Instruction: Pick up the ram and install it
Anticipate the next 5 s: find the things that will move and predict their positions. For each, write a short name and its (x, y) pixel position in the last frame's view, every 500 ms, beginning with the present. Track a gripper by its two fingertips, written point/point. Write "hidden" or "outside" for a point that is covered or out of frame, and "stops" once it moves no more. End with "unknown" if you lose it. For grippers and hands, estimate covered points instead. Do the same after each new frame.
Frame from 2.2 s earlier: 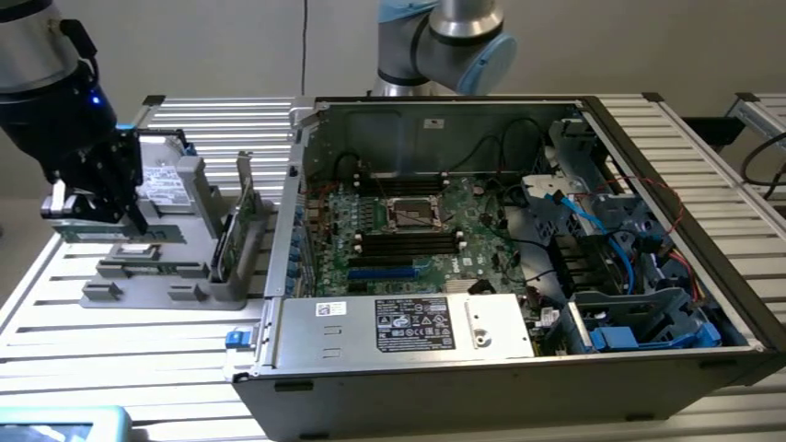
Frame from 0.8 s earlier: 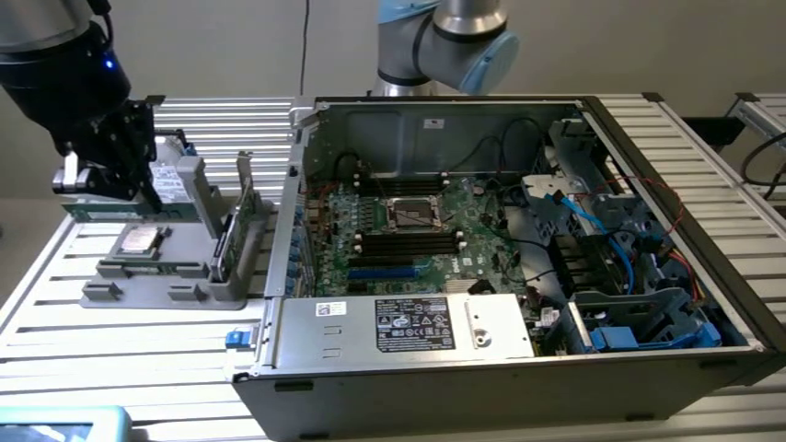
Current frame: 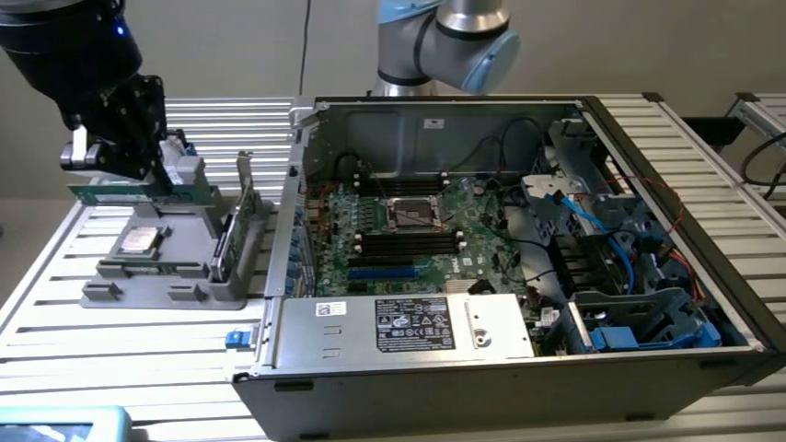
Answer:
green RAM stick: (141, 194) (157, 189) (174, 184) (195, 182) (217, 180) (242, 179) (261, 179) (292, 178) (315, 177) (336, 175) (355, 172)
gripper: (162, 192)/(161, 193) (177, 186)/(176, 187) (196, 181)/(195, 183) (217, 178)/(217, 179) (241, 177)/(241, 178) (265, 176)/(265, 178) (289, 175)/(289, 177) (313, 175)/(313, 177) (336, 174)/(336, 176) (360, 173)/(359, 174) (379, 168)/(379, 170)

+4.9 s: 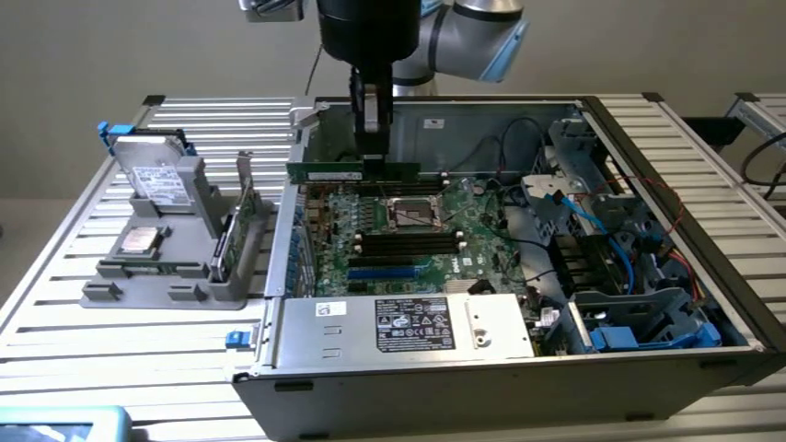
green RAM stick: (352, 173) (366, 170) (380, 166) (394, 162) (400, 159) (400, 155) (400, 151) (399, 148) (399, 146) (399, 150) (399, 154)
gripper: (375, 169)/(375, 171) (391, 164)/(391, 165) (405, 160)/(405, 161) (416, 158)/(416, 159) (421, 154)/(421, 155) (419, 150)/(420, 152) stops

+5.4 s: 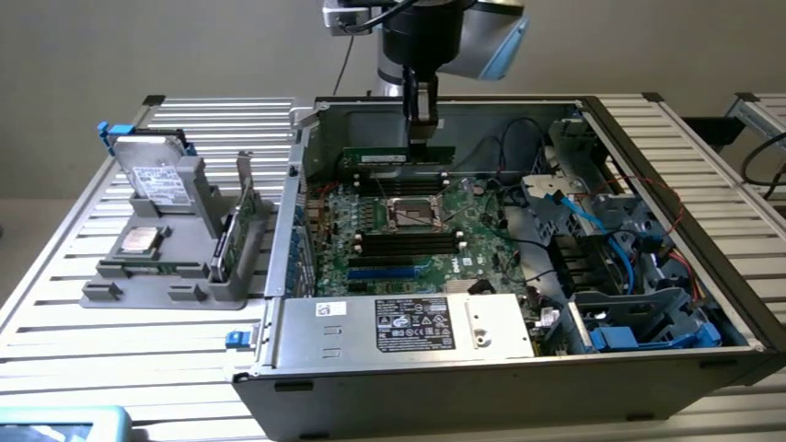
green RAM stick: (399, 157) (400, 162) (400, 166) (401, 171) (402, 176) (402, 179) (403, 183) (404, 187) stops
gripper: (416, 153)/(416, 154) (416, 158)/(416, 159) (416, 162)/(417, 163) (418, 167)/(418, 168) (418, 173)/(418, 174) (418, 178)/(418, 179) (419, 182)/(419, 183) (421, 184)/(421, 185) stops

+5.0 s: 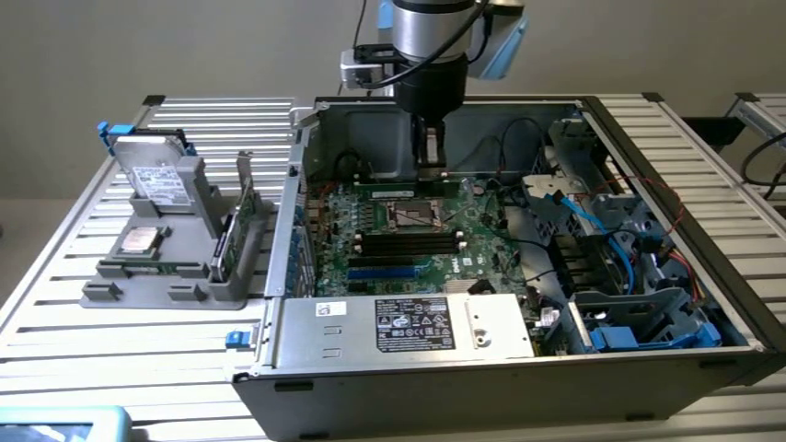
green RAM stick: (408, 192) (408, 195) (409, 198) (409, 200) (409, 201) (410, 204) (410, 206) (411, 210) (411, 213) stops
gripper: (423, 188)/(423, 189) (425, 191)/(426, 192) (425, 195)/(425, 196) (425, 196)/(425, 198) (425, 198)/(425, 199) (425, 201)/(425, 202) (426, 204)/(426, 205) (427, 207)/(427, 208) (427, 210)/(427, 211) stops

